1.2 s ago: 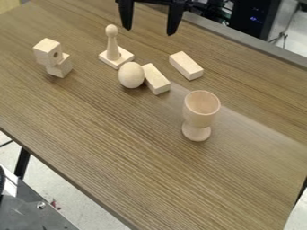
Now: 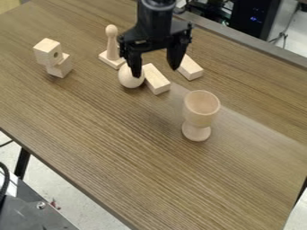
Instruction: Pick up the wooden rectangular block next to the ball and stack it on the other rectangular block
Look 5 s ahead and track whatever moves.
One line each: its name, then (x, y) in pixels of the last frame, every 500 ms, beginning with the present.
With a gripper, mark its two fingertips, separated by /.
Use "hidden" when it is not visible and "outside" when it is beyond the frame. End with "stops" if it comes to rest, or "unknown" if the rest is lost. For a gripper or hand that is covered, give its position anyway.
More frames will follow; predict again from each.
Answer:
wooden rectangular block: (156, 79) (156, 79) (156, 79) (156, 78) (166, 73) (178, 66) (186, 60) (189, 56) (192, 51) (190, 56) (189, 59)
black robot gripper: (137, 77)/(174, 70) (145, 91)/(179, 82) (150, 93)/(182, 84) (151, 95)/(183, 86) (161, 90)/(189, 83) (173, 84)/(197, 78) (182, 79)/(203, 73) (187, 75)/(207, 69) (191, 72)/(212, 65) (190, 75)/(210, 69) (190, 72)/(212, 64)

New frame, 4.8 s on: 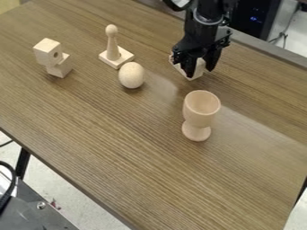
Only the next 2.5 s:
black robot gripper: (189, 78)/(210, 71) (190, 62)/(215, 54) (190, 47)/(221, 37) (176, 24)/(215, 18) (174, 19)/(214, 14) (174, 19)/(214, 14)

